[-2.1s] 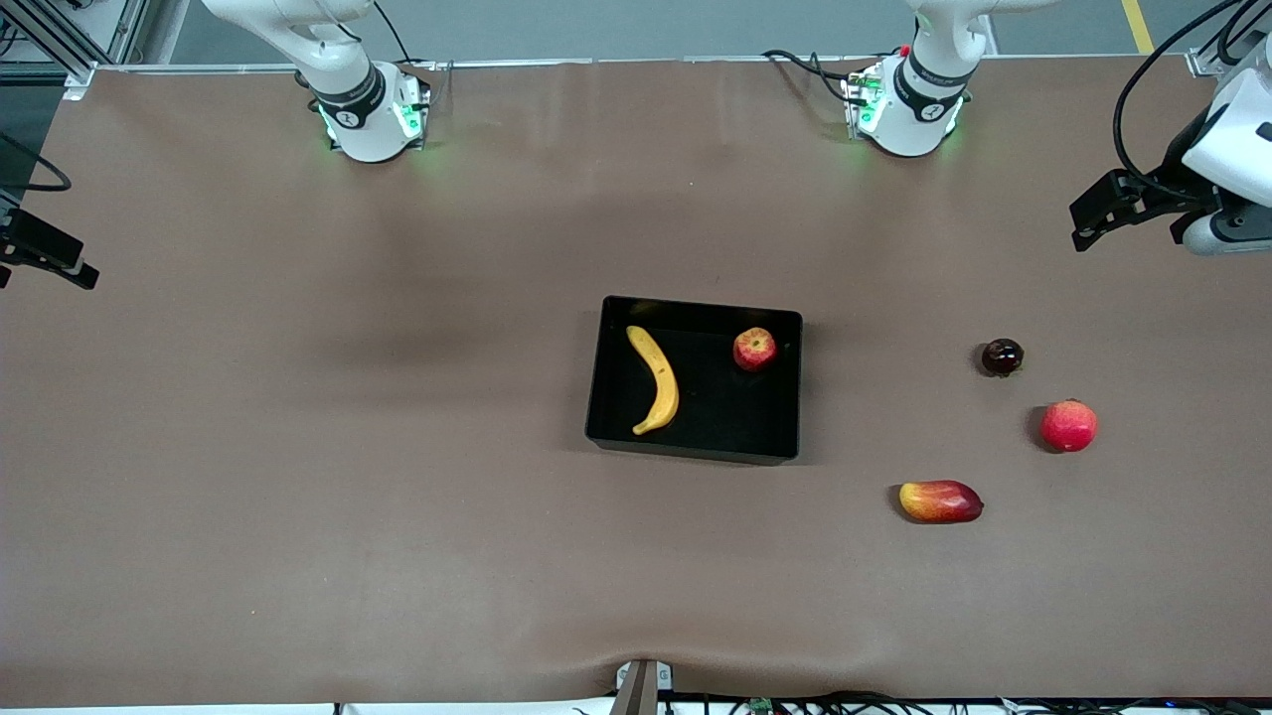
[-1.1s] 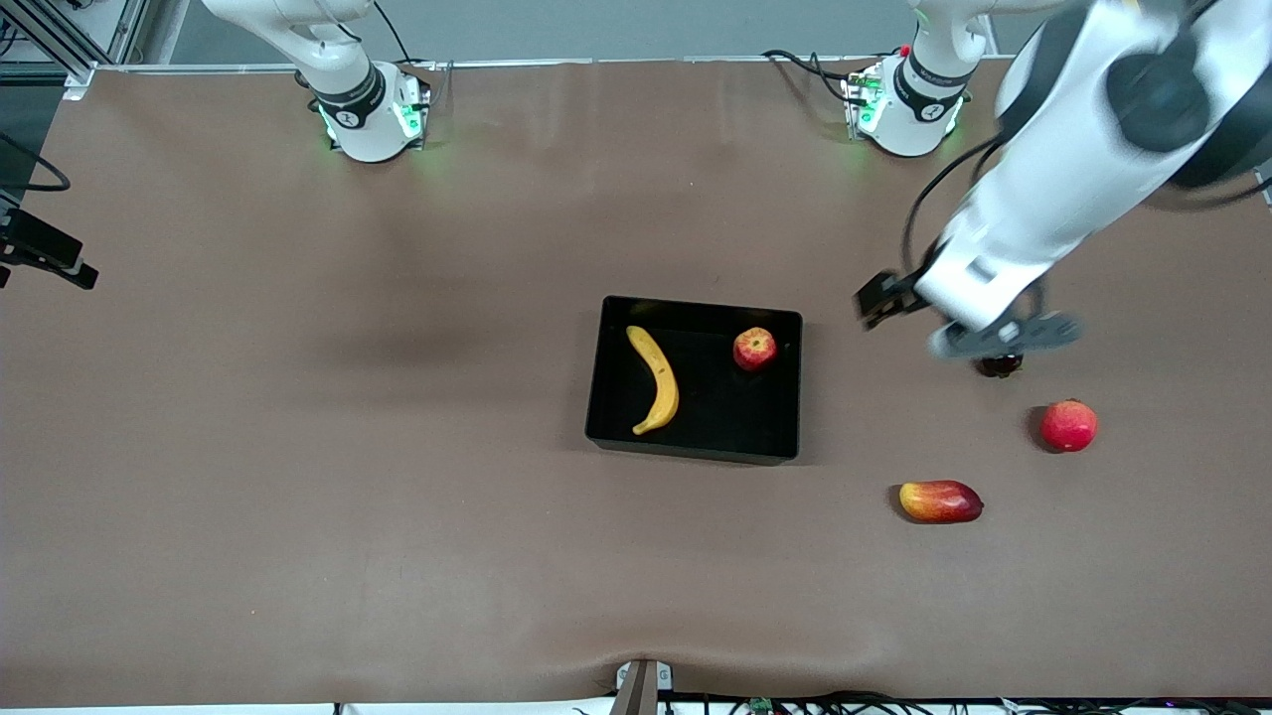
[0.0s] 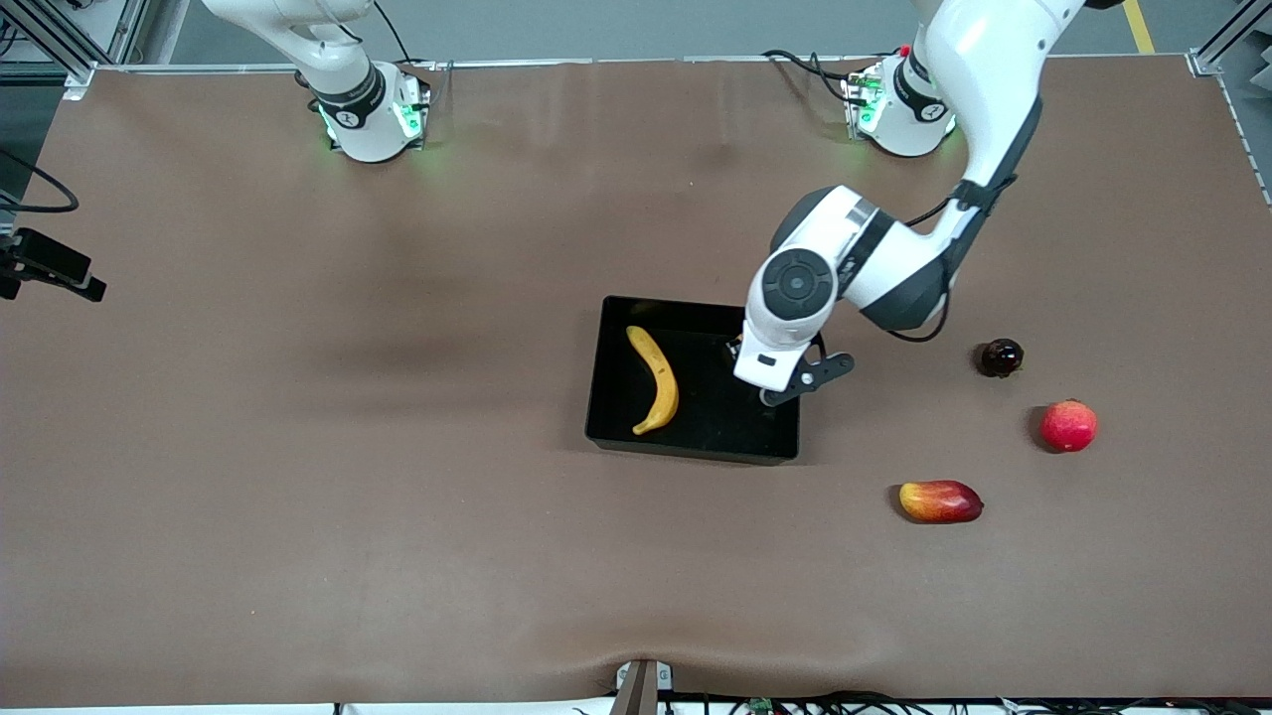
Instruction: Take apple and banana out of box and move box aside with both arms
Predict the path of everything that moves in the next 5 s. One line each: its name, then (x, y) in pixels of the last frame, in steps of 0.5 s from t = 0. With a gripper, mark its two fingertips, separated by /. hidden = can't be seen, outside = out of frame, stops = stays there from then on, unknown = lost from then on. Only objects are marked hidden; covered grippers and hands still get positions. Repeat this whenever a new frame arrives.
red-yellow apple: hidden hidden hidden hidden hidden hidden (781, 346) hidden (929, 376) (948, 389) hidden
robot's left gripper: (746, 352)/(797, 327) (737, 352)/(784, 327) (740, 352)/(772, 335) (747, 357)/(764, 348) (741, 353)/(756, 346) (742, 353)/(757, 346) (760, 351)/(777, 342) (867, 359)/(886, 348) (931, 387)/(947, 376) (947, 397)/(962, 386) (939, 411)/(971, 388)
robot's right gripper: (19, 291)/(99, 293) (18, 291)/(98, 294) (18, 291)/(98, 293) (20, 291)/(99, 293) (33, 295)/(113, 296) (50, 313)/(127, 315) (90, 342)/(162, 343) (99, 373)/(173, 366) (140, 380)/(211, 368) (282, 360)/(350, 365) (419, 386)/(481, 383)

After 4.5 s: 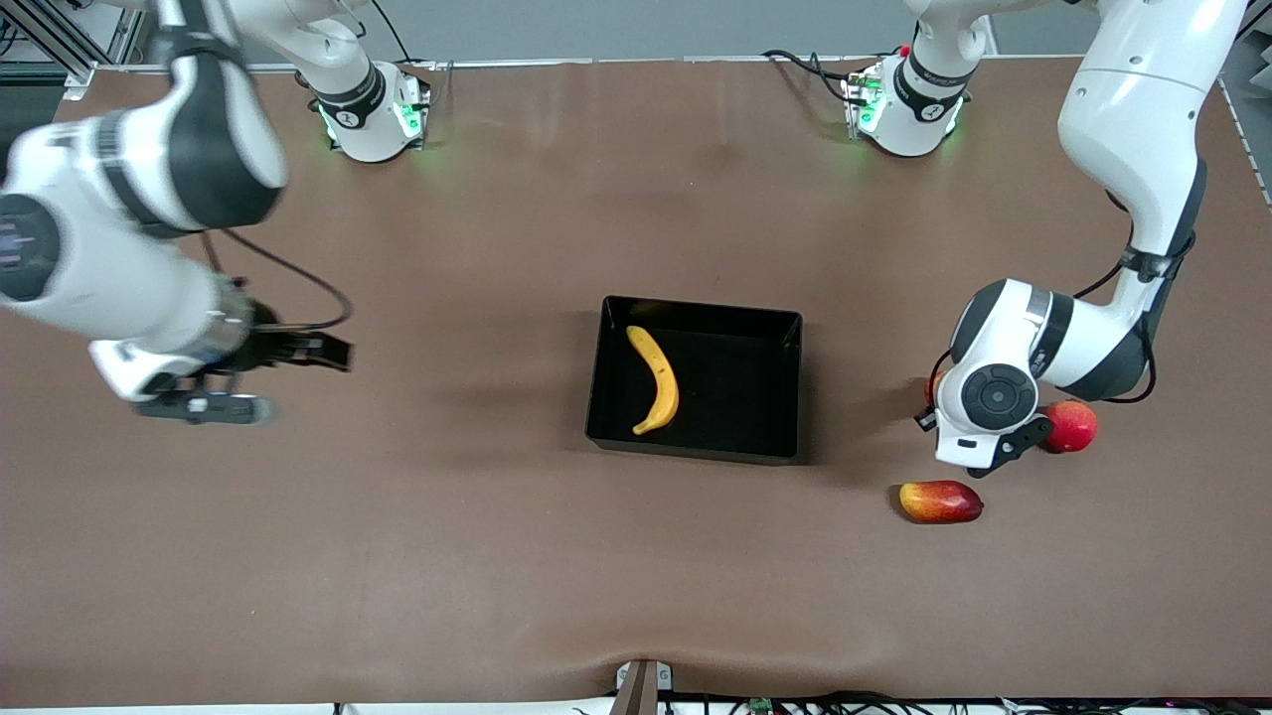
yellow banana: (658, 379) (658, 379) (658, 379) (658, 379) (658, 379) (658, 379) (659, 379) (671, 380) (772, 404) (873, 428) (978, 461)
robot's left gripper: (947, 397)/(962, 386) (939, 410)/(970, 389) (832, 381)/(890, 353) (722, 392)/(777, 377) (660, 376)/(713, 368) (651, 380)/(702, 377) (655, 380)/(691, 379) (675, 390)/(695, 388) (727, 393)/(749, 389) (884, 437)/(908, 430) (986, 466)/(1008, 459)
robot's right gripper: (276, 360)/(343, 364) (414, 386)/(476, 383) (523, 396)/(580, 394) (513, 397)/(570, 396) (506, 399)/(563, 400) (506, 399)/(563, 400) (507, 399)/(563, 400) (507, 399)/(563, 400) (511, 398)/(568, 400) (548, 397)/(603, 400) (577, 393)/(600, 395)

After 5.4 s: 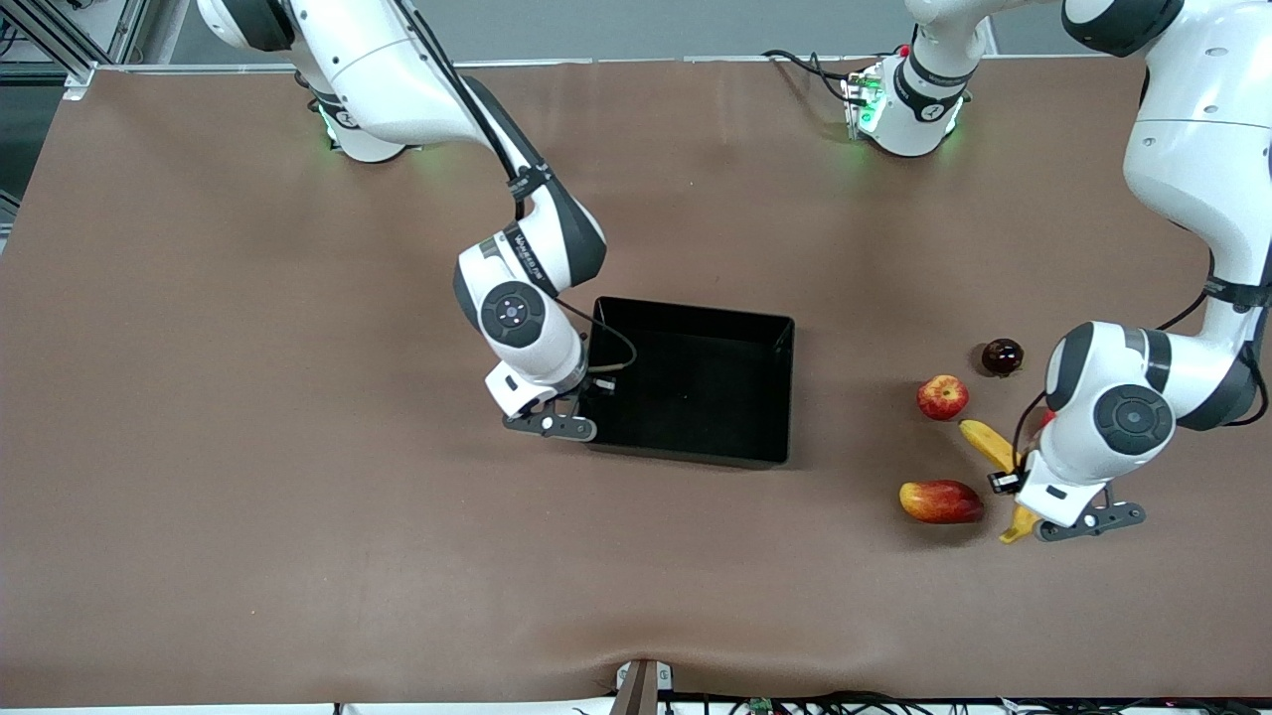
black box: (688, 381) (618, 393) (491, 387) (367, 375) (336, 372) (304, 368) stops
robot's left gripper: (1016, 481)/(1039, 476) (1031, 482)/(1052, 476) (1055, 506)/(1108, 489) (1165, 458)/(1245, 427) (1145, 363)/(1230, 335) (1150, 269)/(1234, 254) (1124, 258)/(1206, 246) (1111, 264)/(1194, 254) (1105, 272)/(1187, 261) (1101, 272)/(1183, 261) (1090, 268)/(1176, 258)
robot's right gripper: (583, 398)/(586, 399) (502, 403)/(505, 404) (370, 402)/(374, 403) (247, 392)/(250, 393) (189, 384)/(192, 384) (200, 386)/(202, 386) (196, 382)/(219, 382) (19, 403)/(86, 394) (5, 389)/(77, 373) (16, 398)/(94, 374) (49, 325)/(135, 324)

